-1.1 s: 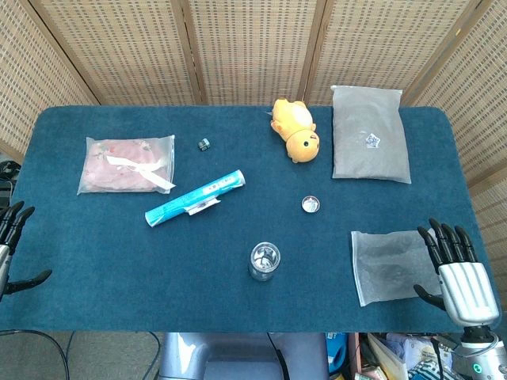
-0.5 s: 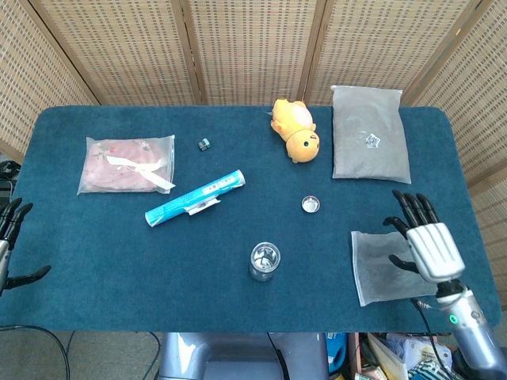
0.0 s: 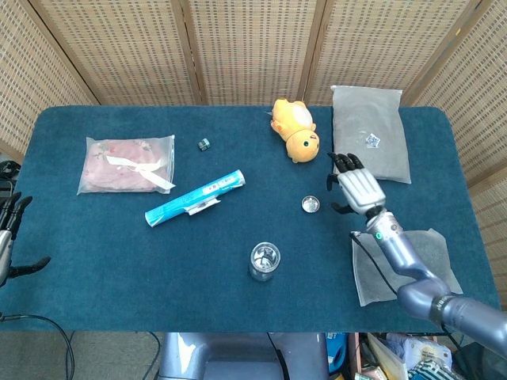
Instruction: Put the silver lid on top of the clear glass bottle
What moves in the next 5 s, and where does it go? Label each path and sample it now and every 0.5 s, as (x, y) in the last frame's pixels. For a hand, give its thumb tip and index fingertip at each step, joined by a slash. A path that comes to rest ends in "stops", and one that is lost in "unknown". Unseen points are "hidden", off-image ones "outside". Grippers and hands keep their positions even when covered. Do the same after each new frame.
silver lid: (311, 204) (311, 204) (311, 204) (311, 204) (311, 204) (307, 201) (307, 200) (299, 224) (285, 251) (270, 256) (265, 256)
right robot hand: (333, 205)/(330, 189) (313, 207)/(308, 194) (307, 208)/(305, 197) (306, 206)/(307, 198) (307, 206)/(310, 199) (304, 203)/(307, 196) (307, 202)/(307, 195) (302, 226)/(299, 218) (287, 253)/(281, 245) (273, 258)/(266, 250) (268, 258)/(259, 250)

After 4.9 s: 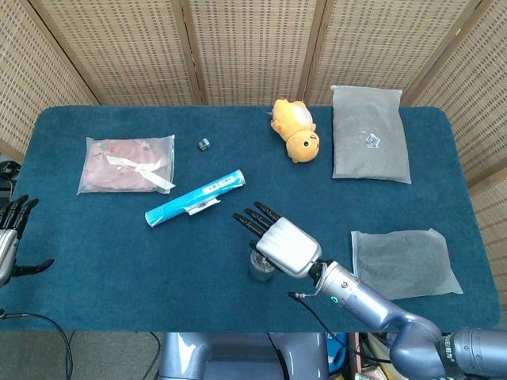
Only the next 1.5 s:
right robot hand: (268, 258)/(260, 250) (267, 258)/(257, 250) (268, 260)/(229, 228) (292, 254)/(251, 211)

